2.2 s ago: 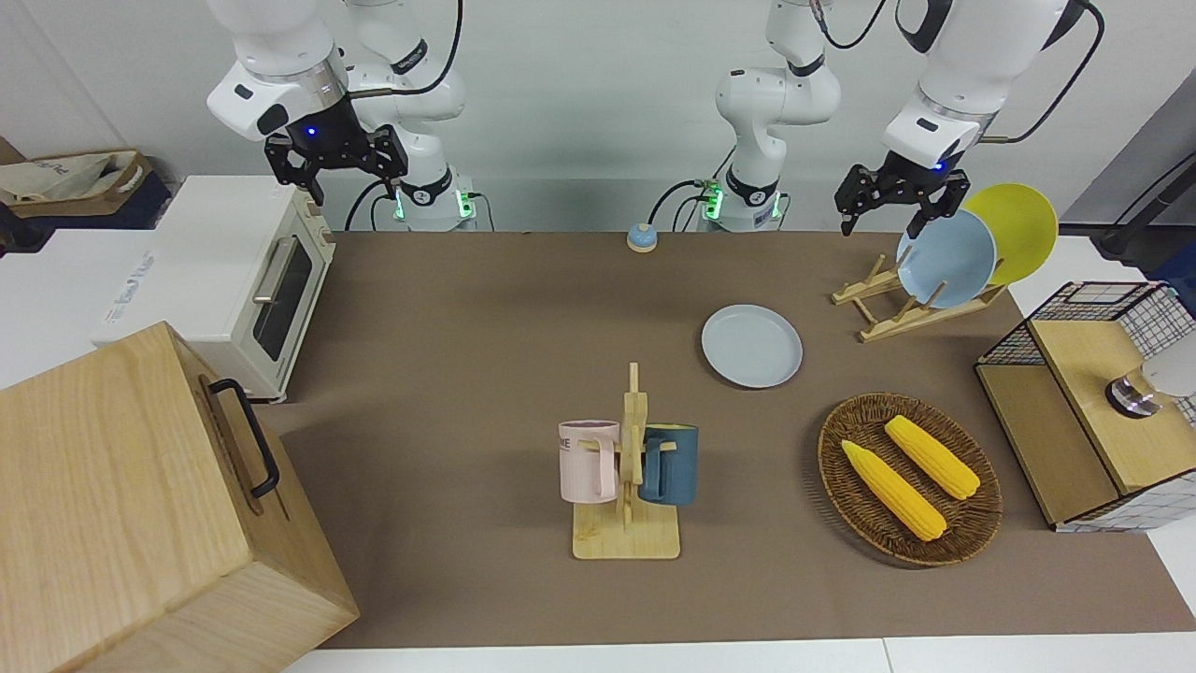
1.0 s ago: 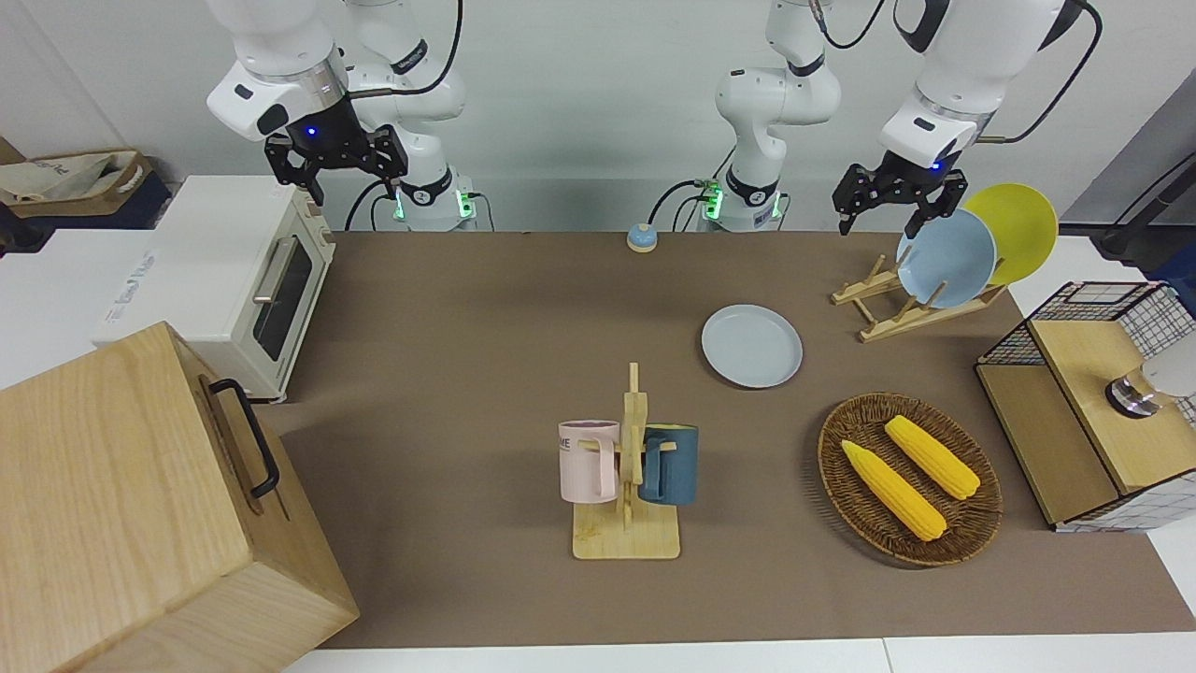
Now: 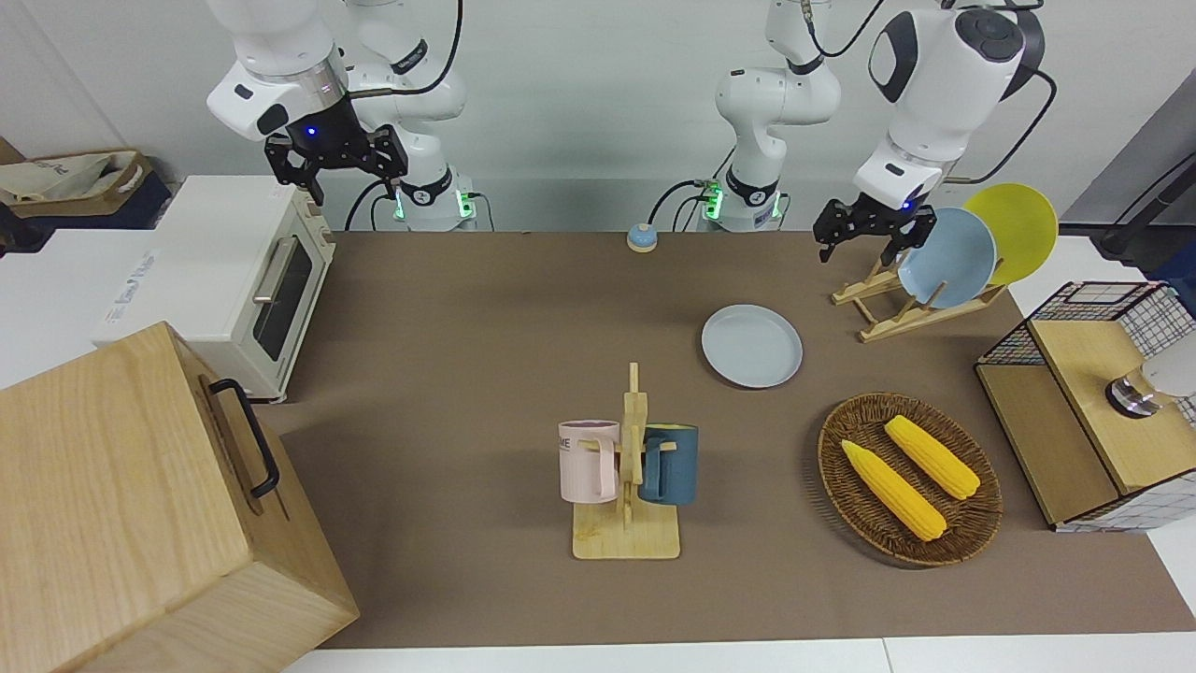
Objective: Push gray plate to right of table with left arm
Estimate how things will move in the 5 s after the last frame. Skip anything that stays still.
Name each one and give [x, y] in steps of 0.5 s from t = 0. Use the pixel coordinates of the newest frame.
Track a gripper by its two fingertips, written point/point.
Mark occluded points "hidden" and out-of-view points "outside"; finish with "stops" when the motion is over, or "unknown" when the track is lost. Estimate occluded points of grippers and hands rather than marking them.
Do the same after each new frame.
gray plate: [751, 346] [751, 346] [751, 346] [751, 346] [751, 346] [751, 346] [751, 346] [754, 343] [751, 342] [720, 340] [676, 336]
right gripper: [824, 260]/[886, 264] [814, 282]/[873, 286] [801, 305]/[856, 309] [791, 323]/[843, 326] [781, 336]/[832, 338] [778, 340]/[827, 342] [783, 343]/[817, 345] [792, 344]/[804, 346] [790, 343]/[797, 344] [759, 340]/[766, 342] [715, 336]/[722, 337]

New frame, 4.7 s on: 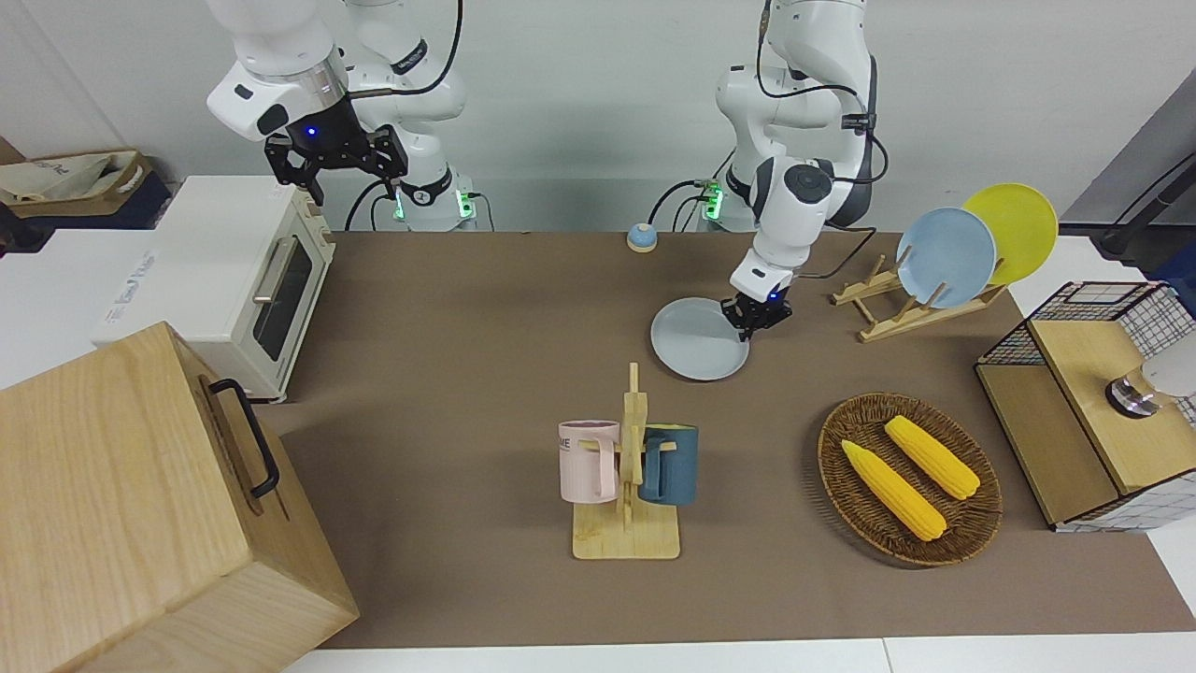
gray plate: [701, 338] [653, 333] [610, 334] [567, 335] [532, 333] [503, 331] [492, 332] [481, 332] stops
right gripper: [740, 338]/[747, 340] [693, 333]/[700, 335] [650, 332]/[658, 334] [608, 331]/[616, 333] [574, 330]/[581, 331] [544, 327]/[555, 327] [528, 327]/[549, 327] [512, 327]/[544, 327] [501, 326]/[543, 326] [505, 325]/[556, 325] [544, 317]/[597, 315]

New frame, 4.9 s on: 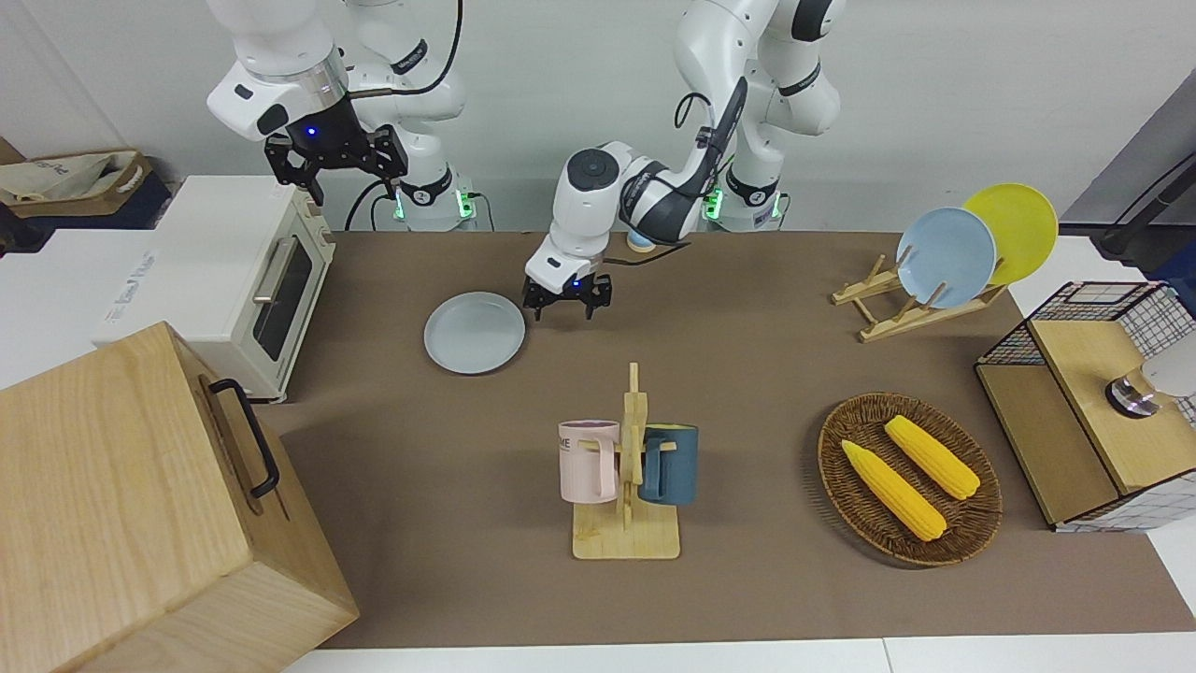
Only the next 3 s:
right gripper: [536, 320]/[589, 318] [598, 299]/[654, 300] [666, 271]/[722, 276] [731, 252]/[790, 256] [797, 234]/[858, 236] [822, 218]/[885, 221] [842, 202]/[906, 206]

